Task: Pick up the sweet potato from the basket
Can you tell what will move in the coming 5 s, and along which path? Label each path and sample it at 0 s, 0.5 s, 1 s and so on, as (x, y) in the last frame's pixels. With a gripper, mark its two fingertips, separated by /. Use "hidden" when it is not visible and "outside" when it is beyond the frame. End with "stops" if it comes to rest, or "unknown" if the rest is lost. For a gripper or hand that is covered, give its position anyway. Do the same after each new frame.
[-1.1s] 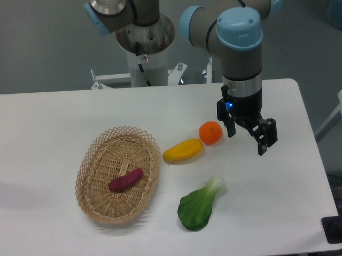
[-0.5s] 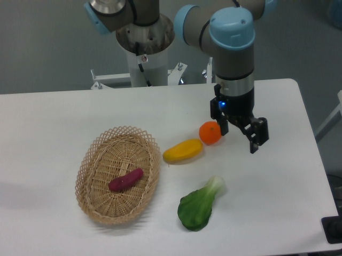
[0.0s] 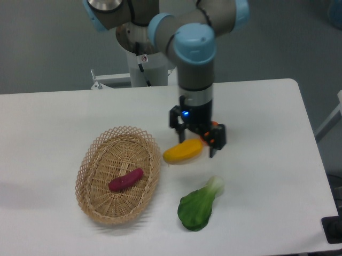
purple sweet potato: (126, 180) (126, 180) (126, 180) (126, 180) (126, 180) (126, 179) (136, 183) (175, 181) (239, 158) (269, 144) (280, 138)
gripper: (214, 154)/(185, 142) (167, 175)/(140, 161) (140, 188)/(123, 168) (130, 196)/(113, 175) (128, 196)/(110, 176) (122, 193)/(118, 188) (126, 195)/(122, 190) (166, 203)/(160, 198) (239, 169)/(232, 164) (284, 145)/(277, 140) (285, 145)/(277, 140)

